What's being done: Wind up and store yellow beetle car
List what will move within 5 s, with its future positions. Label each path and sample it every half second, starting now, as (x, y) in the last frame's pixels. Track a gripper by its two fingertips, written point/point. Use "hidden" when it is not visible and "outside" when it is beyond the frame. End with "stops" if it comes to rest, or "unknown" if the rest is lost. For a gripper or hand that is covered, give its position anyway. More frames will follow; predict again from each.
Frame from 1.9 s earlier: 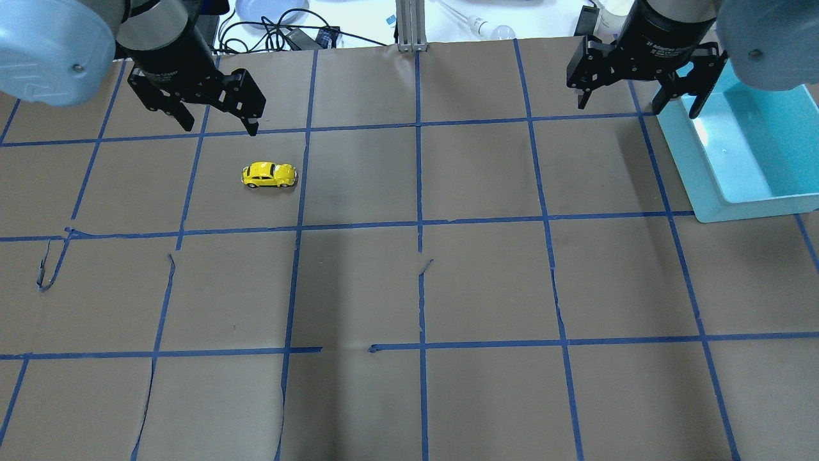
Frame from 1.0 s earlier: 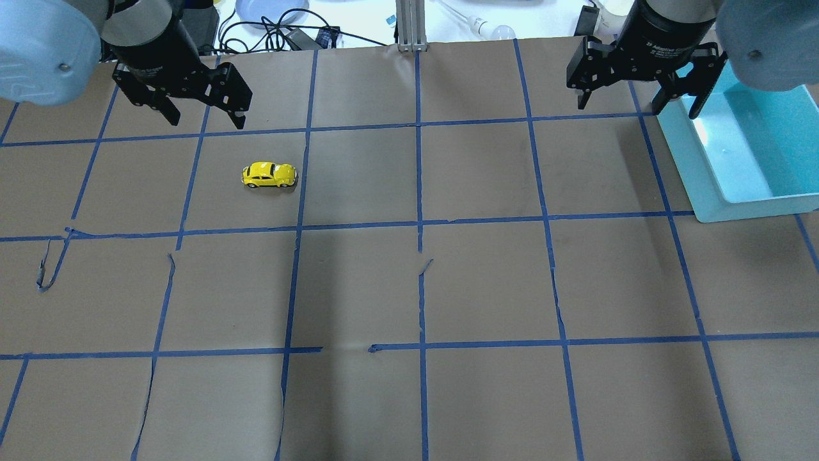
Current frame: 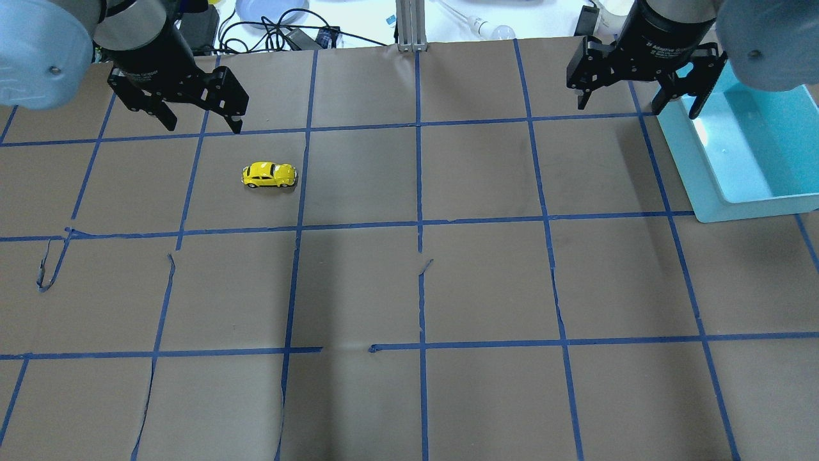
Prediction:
robot's left gripper: (177, 127)/(237, 128) (181, 138)/(240, 139) (183, 136)/(242, 137) (181, 137)/(241, 138) (182, 138)/(241, 139) (184, 139)/(243, 140) (187, 140)/(245, 140) (189, 142)/(247, 143) (194, 142)/(250, 128) (221, 155)/(258, 122) (254, 170)/(274, 134)

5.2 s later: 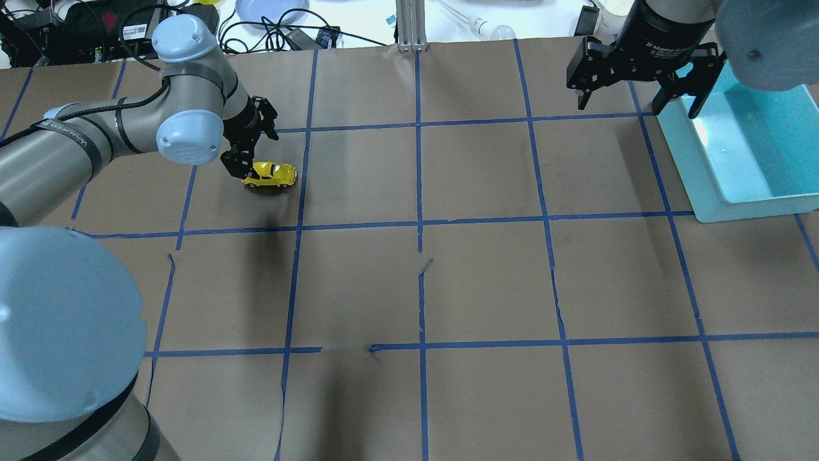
yellow beetle toy car: (270, 175) (270, 175) (270, 175) (271, 174) (287, 166) (321, 153) (343, 154) (342, 159) (317, 160) (285, 161) (247, 159)
robot's left gripper: (256, 176)/(273, 140) (245, 182)/(258, 146) (256, 185)/(264, 150) (263, 186)/(270, 156) (270, 176)/(273, 159) (316, 160)/(317, 143) (345, 164)/(346, 146) (337, 169)/(339, 152) (312, 170)/(314, 153) (280, 171)/(283, 153) (235, 170)/(238, 153)

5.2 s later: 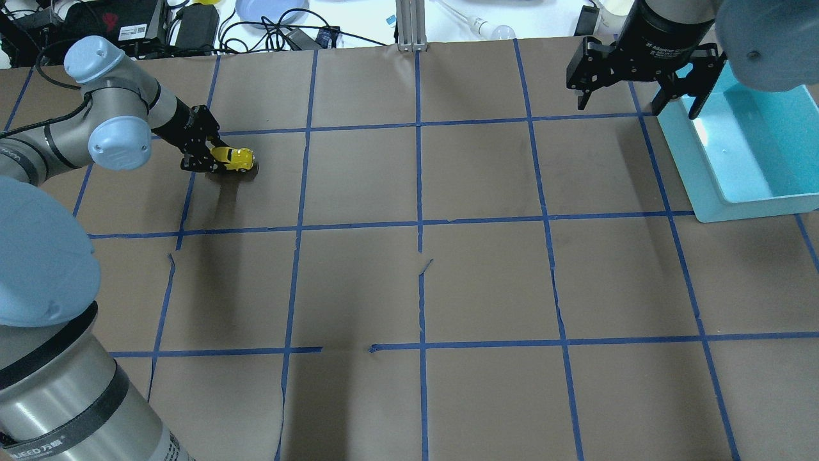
yellow beetle toy car: (230, 159) (235, 160) (235, 160) (244, 152) (260, 148) (281, 151) (302, 155) (289, 156) (263, 158) (238, 159) (216, 160)
robot's left gripper: (225, 168)/(227, 151) (222, 168)/(224, 134) (225, 171)/(228, 137) (234, 161)/(235, 145) (275, 146)/(274, 130) (305, 153)/(305, 137) (299, 159)/(301, 143) (284, 161)/(287, 145) (256, 165)/(259, 148) (231, 166)/(233, 150) (211, 169)/(212, 152)

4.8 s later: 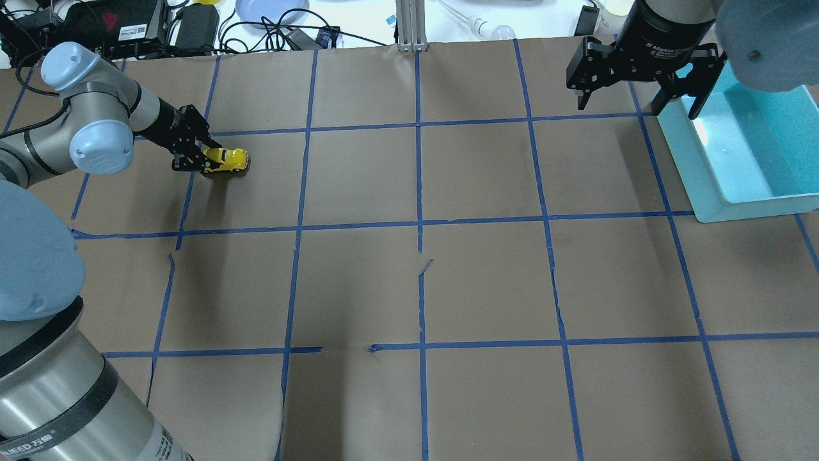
yellow beetle toy car: (223, 160) (206, 162) (221, 161) (346, 149) (543, 130) (613, 123) (624, 122) stops
robot's left gripper: (218, 167)/(220, 151) (201, 171)/(202, 155) (198, 169)/(197, 148) (191, 163)/(191, 127) (192, 147)/(213, 110) (200, 123)/(241, 100) (180, 112)/(233, 103) (150, 111)/(210, 109) (145, 122)/(207, 122) (147, 128)/(209, 129) (158, 144)/(219, 145)
robot's right gripper: (584, 104)/(652, 109) (584, 104)/(652, 109) (584, 104)/(652, 109) (584, 104)/(652, 109) (584, 104)/(652, 109) (584, 107)/(650, 109) (615, 119)/(664, 98) (638, 112)/(658, 79) (646, 119)/(645, 84) (635, 127)/(628, 93) (634, 132)/(627, 105)

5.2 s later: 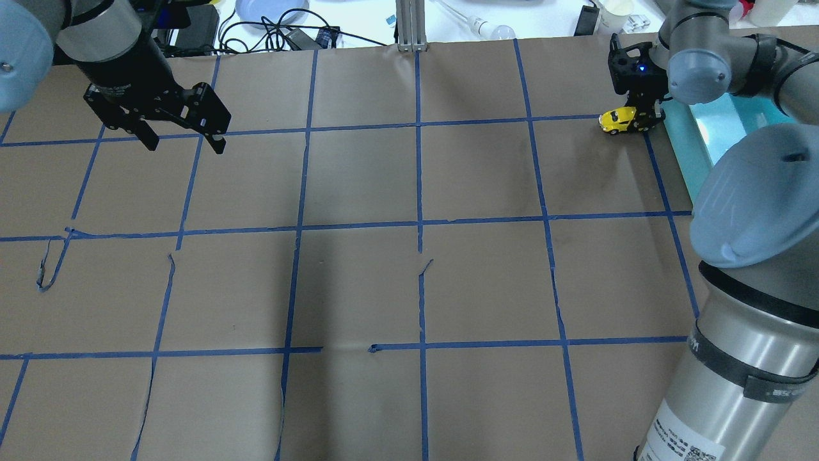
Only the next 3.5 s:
yellow beetle toy car: (626, 120) (651, 100) (734, 87) (756, 127) (752, 149) (743, 159) stops
robot's right gripper: (635, 126)/(631, 109) (656, 102)/(651, 84) (756, 95)/(749, 76) (784, 138)/(776, 119) (768, 161)/(760, 142) (779, 153)/(766, 116) (733, 101)/(734, 54) (603, 89)/(635, 46)

